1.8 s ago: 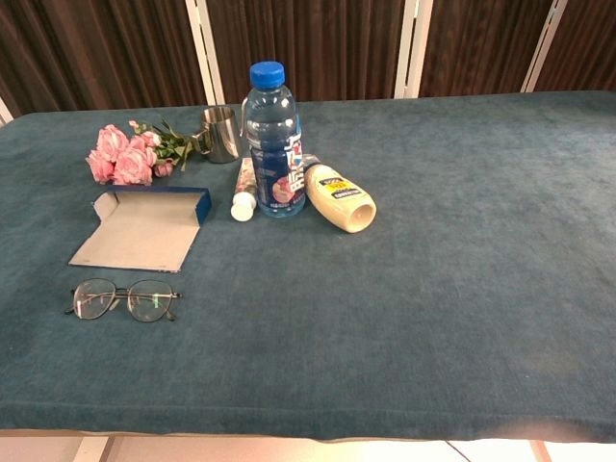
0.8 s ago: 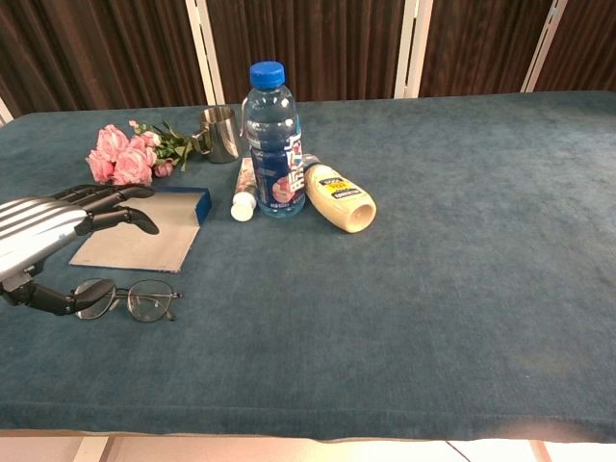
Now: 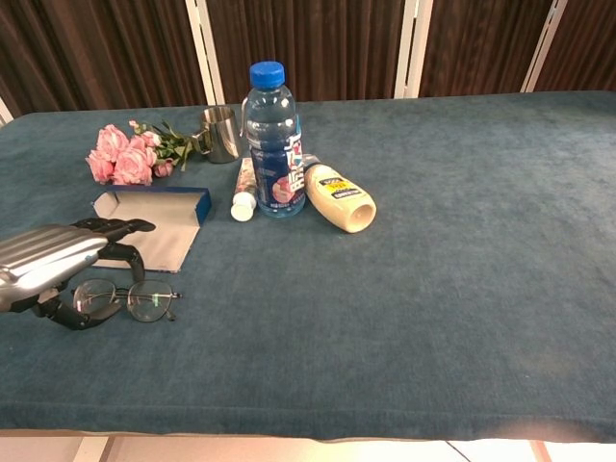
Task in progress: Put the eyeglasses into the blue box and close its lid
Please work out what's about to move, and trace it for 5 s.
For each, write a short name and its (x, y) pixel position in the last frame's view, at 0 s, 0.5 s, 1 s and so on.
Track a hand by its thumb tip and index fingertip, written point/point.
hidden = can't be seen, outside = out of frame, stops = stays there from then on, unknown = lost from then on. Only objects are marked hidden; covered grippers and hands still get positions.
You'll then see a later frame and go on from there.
wire-frame eyeglasses: (124, 299) (117, 303) (117, 229) (138, 192) (139, 197) (142, 205) (147, 207) stops
five-fingered robot hand: (121, 303)/(139, 284) (118, 297)/(117, 293) (113, 224)/(112, 218) (136, 188)/(134, 185) (137, 194)/(135, 190) (141, 200)/(139, 197) (144, 199)/(152, 180) (124, 207)/(141, 169) (97, 235)/(127, 180) (88, 270)/(126, 216) (103, 272)/(134, 232)

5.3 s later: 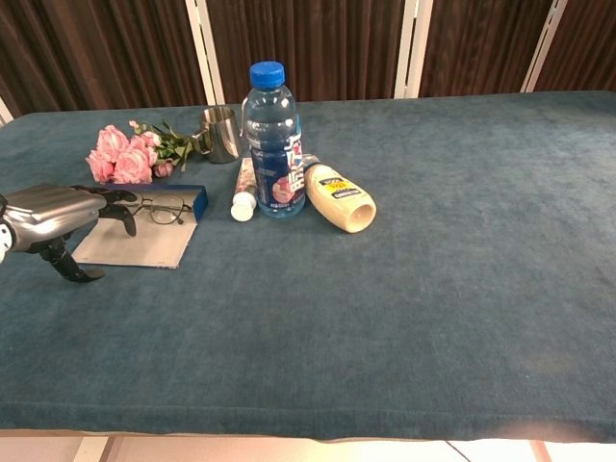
wire-frame eyeglasses: (148, 208) (148, 208) (146, 212) (146, 212) (151, 211) (158, 209) (160, 207) (164, 213) (162, 233) hidden hidden
blue box with folding lid: (140, 225) (140, 225) (138, 228) (138, 228) (142, 228) (153, 221) (160, 211) (159, 218) (152, 238) (155, 244) (159, 242)
five-fingered robot hand: (105, 272)/(134, 236) (103, 273)/(130, 240) (106, 273)/(128, 243) (106, 273)/(128, 244) (110, 272)/(132, 245) (125, 257)/(140, 238) (138, 234)/(144, 225) (139, 227)/(141, 224) (123, 233)/(125, 231) (127, 223)/(130, 221) (138, 206)/(149, 205)

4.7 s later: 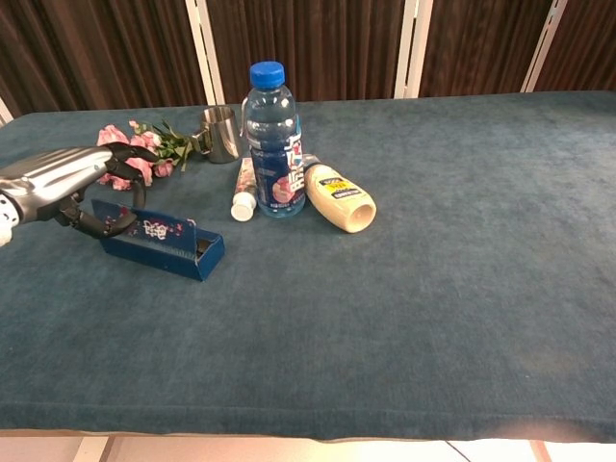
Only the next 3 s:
five-fingered robot hand: (136, 215)/(139, 213) (140, 200)/(155, 201) (137, 187)/(156, 134) (121, 233)/(156, 168) (126, 247)/(157, 204) (122, 242)/(157, 188) outside

